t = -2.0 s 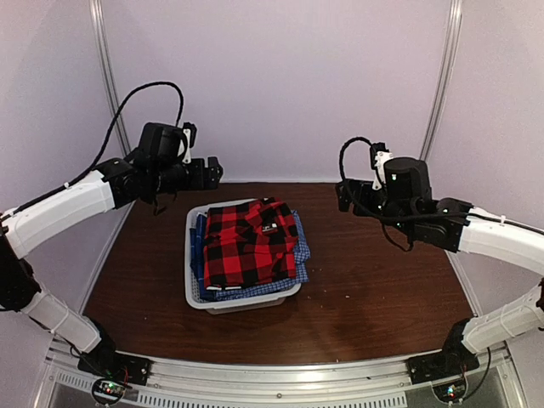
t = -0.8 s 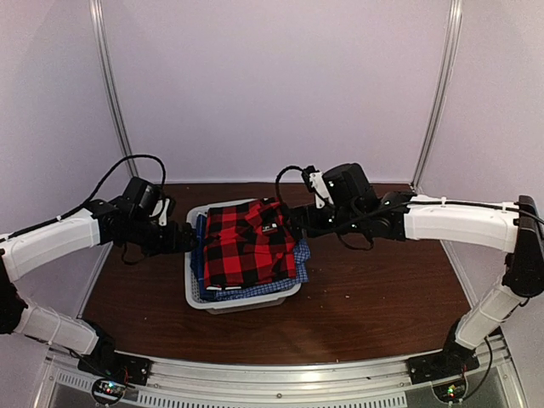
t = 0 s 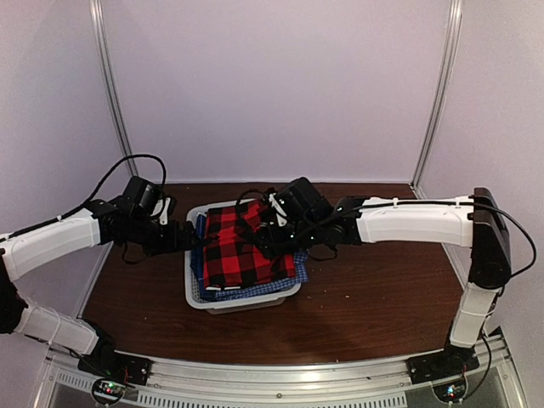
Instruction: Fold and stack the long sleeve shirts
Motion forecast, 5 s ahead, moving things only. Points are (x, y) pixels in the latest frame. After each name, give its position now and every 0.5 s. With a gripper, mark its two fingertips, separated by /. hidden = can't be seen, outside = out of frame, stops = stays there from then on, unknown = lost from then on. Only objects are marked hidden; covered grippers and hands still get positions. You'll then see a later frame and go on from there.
red and black plaid shirt: (250, 244) (248, 245) (264, 219) (320, 188) (332, 196) (336, 197) (340, 198) (344, 199) (345, 202) (343, 208) (346, 214)
white plastic laundry basket: (242, 258) (242, 258) (242, 258) (242, 258) (233, 258) (208, 259) (184, 260) (161, 261) (150, 264) (127, 266) (119, 264)
blue checked button shirt: (257, 252) (257, 252) (257, 252) (257, 252) (248, 252) (222, 251) (196, 250) (172, 249) (162, 254) (138, 258) (132, 258)
dark blue plaid shirt: (235, 256) (235, 256) (235, 256) (235, 256) (226, 256) (201, 256) (177, 257) (154, 258) (143, 260) (122, 263) (115, 262)
robot's left gripper: (172, 248)/(200, 242) (172, 247)/(201, 241) (178, 231)/(206, 225) (208, 231)/(236, 223) (194, 242)/(223, 230) (127, 244)/(156, 233) (196, 193)/(229, 189) (230, 219)/(261, 216) (208, 240)/(240, 237) (179, 242)/(211, 238) (190, 236)/(222, 235)
robot's right gripper: (255, 245)/(283, 236) (261, 243)/(271, 237) (273, 199)/(276, 198) (330, 169)/(333, 169) (342, 179)/(345, 178) (345, 185)/(348, 184) (350, 179)/(353, 179) (356, 182)/(359, 182) (356, 184)/(359, 184) (354, 190)/(357, 189) (357, 196)/(360, 196)

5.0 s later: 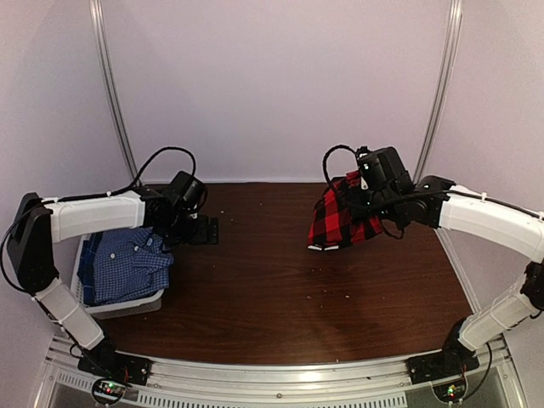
red and black plaid shirt: (345, 213) (336, 225) (322, 235) (311, 244) (311, 244) (311, 244) (311, 244) (310, 242) (310, 241) (317, 249) (324, 258)
robot's left gripper: (186, 239)/(218, 237) (232, 222)/(263, 225) (238, 224)/(268, 225) (238, 230)/(268, 229) (232, 250)/(259, 245) (238, 257)/(263, 252) (241, 254)/(265, 248) (242, 254)/(266, 248) (248, 254)/(271, 248) (266, 257)/(284, 253) (279, 258)/(282, 258)
robot's right gripper: (356, 195)/(359, 195) (390, 218)/(393, 217) (308, 218)/(328, 211) (328, 210)/(356, 206) (301, 235)/(327, 228) (281, 232)/(307, 224) (291, 234)/(301, 232) (298, 215)/(300, 215) (305, 217)/(306, 217) (358, 233)/(359, 233) (373, 267)/(390, 270)

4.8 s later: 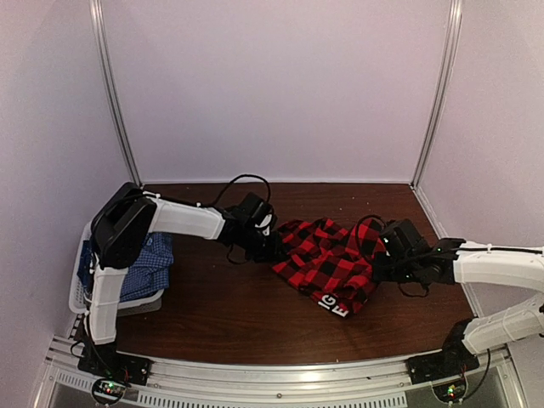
red and black plaid shirt: (328, 263) (318, 249) (308, 241) (299, 241) (293, 245) (291, 249) (291, 249) (291, 249) (292, 254) (293, 262) (295, 268)
robot's left gripper: (277, 259)/(286, 257) (279, 245)/(280, 245) (269, 211)/(270, 211) (269, 211)/(271, 211) (263, 210)/(274, 209) (244, 197)/(261, 195) (244, 243)/(261, 242) (259, 246)/(262, 246) (261, 240)/(262, 239) (247, 285)/(247, 285) (243, 280)/(254, 280)
robot's right gripper: (374, 266)/(380, 266) (376, 245)/(404, 249) (342, 232)/(368, 229) (328, 249)/(350, 243) (309, 276)/(329, 271) (327, 232)/(350, 232) (320, 240)/(340, 239) (326, 243)/(332, 243) (332, 242)/(332, 242) (339, 284)/(339, 284) (335, 313)/(342, 311)

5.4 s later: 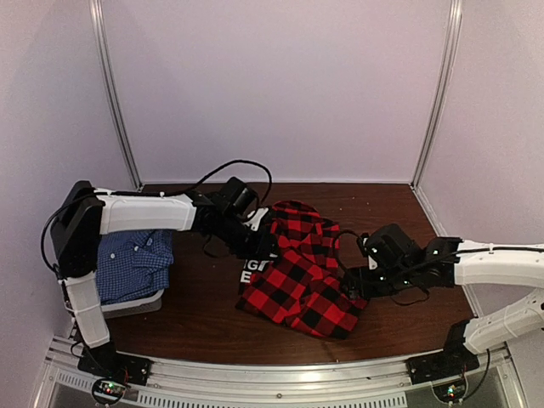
red and black plaid shirt: (299, 273) (299, 273) (299, 273) (297, 274) (295, 276) (294, 285) (294, 285) (294, 285) (295, 284) (299, 267) (304, 249)
robot's left gripper: (265, 258)/(281, 259) (276, 255)/(294, 257) (294, 250)/(297, 250) (287, 246)/(288, 246) (252, 322)/(252, 322) (239, 266)/(256, 268) (241, 243)/(258, 245) (243, 240)/(260, 242) (251, 238)/(259, 239) (258, 222)/(258, 222) (257, 200)/(269, 199)
robot's right gripper: (340, 288)/(367, 286) (352, 290)/(378, 292) (348, 292)/(358, 293) (339, 271)/(339, 271) (322, 307)/(326, 305) (335, 256)/(357, 256) (331, 241)/(348, 243) (325, 244)/(341, 246) (324, 242)/(333, 244) (327, 224)/(327, 224) (330, 202)/(341, 203)

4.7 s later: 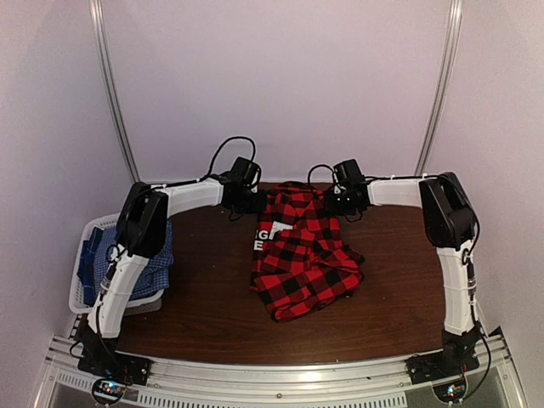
red and black plaid shirt: (303, 252) (306, 246) (307, 245) (307, 245) (307, 245) (307, 245) (306, 250) (304, 266) (304, 276) stops
robot's left gripper: (261, 208)/(262, 208) (256, 200)/(269, 198) (259, 235)/(274, 234) (267, 292)/(284, 292) (271, 295)/(288, 294) (274, 302)/(286, 301) (279, 309)/(280, 309) (257, 329)/(257, 330) (249, 321)/(268, 326) (260, 240)/(281, 242) (267, 231)/(284, 232)
robot's right gripper: (330, 208)/(331, 208) (332, 203)/(348, 205) (342, 227)/(361, 227) (353, 256)/(373, 256) (349, 267)/(364, 266) (356, 262)/(356, 262) (346, 271)/(347, 271) (352, 320)/(352, 320) (350, 309)/(371, 306) (355, 252)/(379, 254) (345, 251)/(368, 251)

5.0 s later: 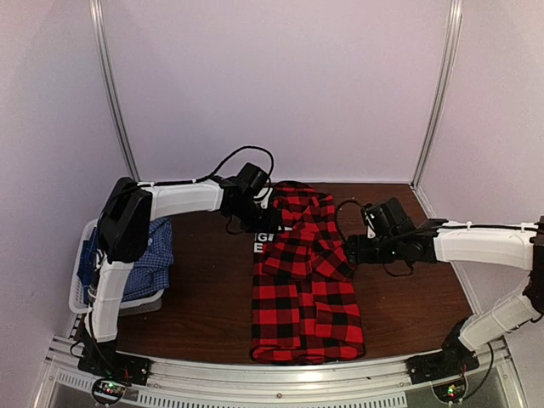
robot's left gripper: (267, 231)/(284, 232) (280, 237)/(292, 236) (279, 237)/(291, 237) (283, 242)/(293, 242) (286, 234)/(287, 234) (275, 225)/(275, 225) (257, 219)/(258, 219) (245, 219)/(246, 219) (237, 222)/(238, 221) stops
robot's right gripper: (345, 251)/(368, 251) (339, 251)/(362, 251) (333, 251)/(355, 250) (333, 252)/(355, 251) (332, 255)/(354, 254) (321, 253)/(345, 249) (304, 265)/(326, 256) (312, 265)/(333, 257) (315, 260)/(336, 253) stops

